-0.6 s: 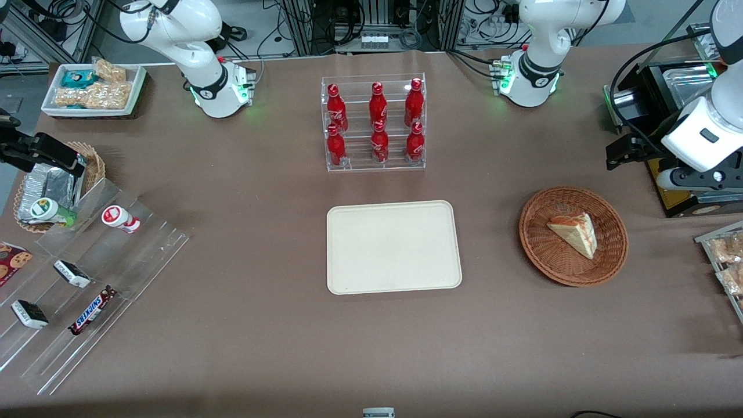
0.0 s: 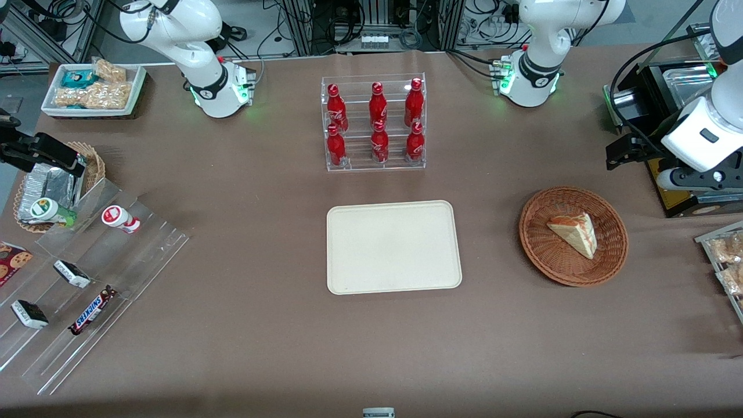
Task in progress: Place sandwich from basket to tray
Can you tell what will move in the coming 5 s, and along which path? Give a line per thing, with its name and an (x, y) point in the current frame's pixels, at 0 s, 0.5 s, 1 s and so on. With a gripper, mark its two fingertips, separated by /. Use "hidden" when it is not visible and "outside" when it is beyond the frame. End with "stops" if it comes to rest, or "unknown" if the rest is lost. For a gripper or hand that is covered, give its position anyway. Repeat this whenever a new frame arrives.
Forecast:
triangular sandwich: (576, 233) (576, 233) (576, 233) (576, 233) (576, 233) (577, 235) (579, 240) (526, 242) (453, 242) (407, 241) (396, 239)
gripper: (610, 166)/(658, 166) (610, 166)/(658, 167) (605, 185)/(648, 184) (587, 214)/(622, 208) (581, 232)/(599, 208) (575, 238)/(582, 210) (582, 238)/(584, 229) (541, 235)/(543, 231) (445, 232)/(449, 230) (402, 225)/(407, 223) (390, 226)/(397, 224)

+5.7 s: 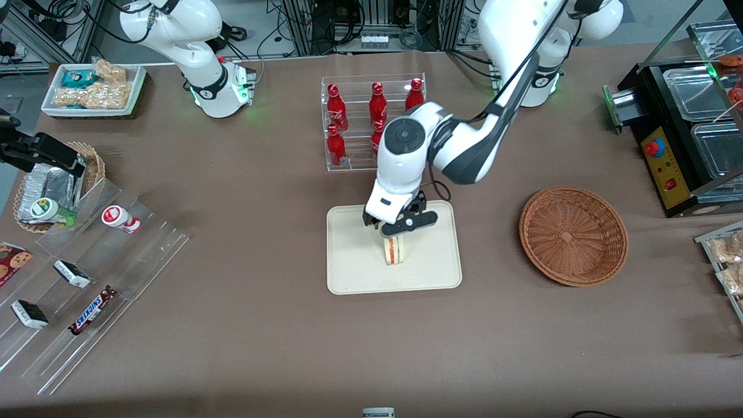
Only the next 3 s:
gripper: (377, 227)/(409, 218) (446, 225)/(482, 214) (532, 221)/(570, 212) (600, 203)/(641, 197) (625, 180)/(671, 179) (610, 171)/(658, 173) (607, 167)/(655, 170)

